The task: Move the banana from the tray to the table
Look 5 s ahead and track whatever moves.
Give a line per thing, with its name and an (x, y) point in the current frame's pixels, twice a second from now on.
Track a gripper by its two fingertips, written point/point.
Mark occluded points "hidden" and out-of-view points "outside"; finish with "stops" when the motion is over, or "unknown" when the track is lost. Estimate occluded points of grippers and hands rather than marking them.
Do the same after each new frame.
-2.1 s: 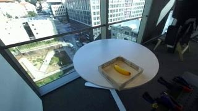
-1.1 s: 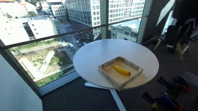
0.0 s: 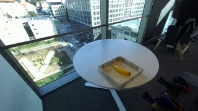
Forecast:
gripper: (184, 43)/(170, 52) (184, 43)/(170, 52) (184, 43)/(170, 52) (183, 43)/(170, 52) (173, 40)/(160, 47) (164, 38)/(151, 43) (159, 37)/(146, 41) (155, 40)/(142, 43) (150, 43)/(139, 46) (145, 43)/(134, 46) (140, 46)/(130, 49)

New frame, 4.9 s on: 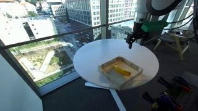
gripper: (141, 45)/(130, 48) (138, 48)/(128, 51) (139, 51)/(129, 54) (138, 51)/(129, 54) (138, 51)/(128, 54) (133, 49)/(123, 51) (129, 51)/(120, 53) (128, 54)/(119, 56) (128, 56)/(119, 58) (128, 58)/(119, 60) (127, 60)/(119, 62)

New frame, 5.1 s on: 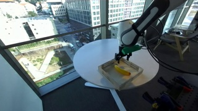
gripper: (127, 60)/(119, 63) (127, 61)/(119, 65) (127, 62)/(119, 65) (127, 62)/(119, 66) (127, 62)/(119, 66) (124, 61)/(116, 64) (123, 63)/(115, 67) (124, 65)/(116, 68) stops

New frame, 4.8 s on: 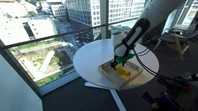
yellow banana: (122, 71) (123, 71) (123, 71) (123, 71) (123, 69) (122, 67) (122, 64) (123, 62) (124, 59) (123, 57) (125, 56)
gripper: (123, 66)/(115, 69) (121, 67)/(116, 69) (121, 68)/(117, 69) (121, 68)/(117, 69) (120, 66)/(116, 68) (119, 64)/(116, 65) (120, 61)/(116, 63) (121, 59)/(117, 60) (122, 55)/(118, 56) (121, 54)/(117, 54) (123, 53)/(119, 53)

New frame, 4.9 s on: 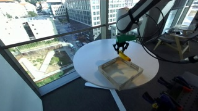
yellow banana: (124, 56) (128, 55) (131, 54) (134, 53) (137, 53) (139, 54) stops
gripper: (123, 53)/(119, 54) (126, 52)/(122, 52) (128, 51)/(124, 52) (132, 50)/(128, 51) (135, 50)/(131, 51) (138, 51)/(134, 52) stops

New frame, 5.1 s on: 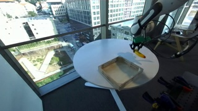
yellow banana: (140, 54) (140, 55) (140, 56) (140, 57) (140, 60) stops
gripper: (138, 52)/(134, 52) (138, 53)/(135, 53) (138, 54)/(135, 54) (139, 55)/(135, 55) (139, 56)/(135, 56) (141, 54)/(133, 55) (142, 54)/(134, 55) (142, 53)/(134, 55) (140, 51)/(131, 53) (136, 49)/(128, 50) (133, 47)/(125, 49)

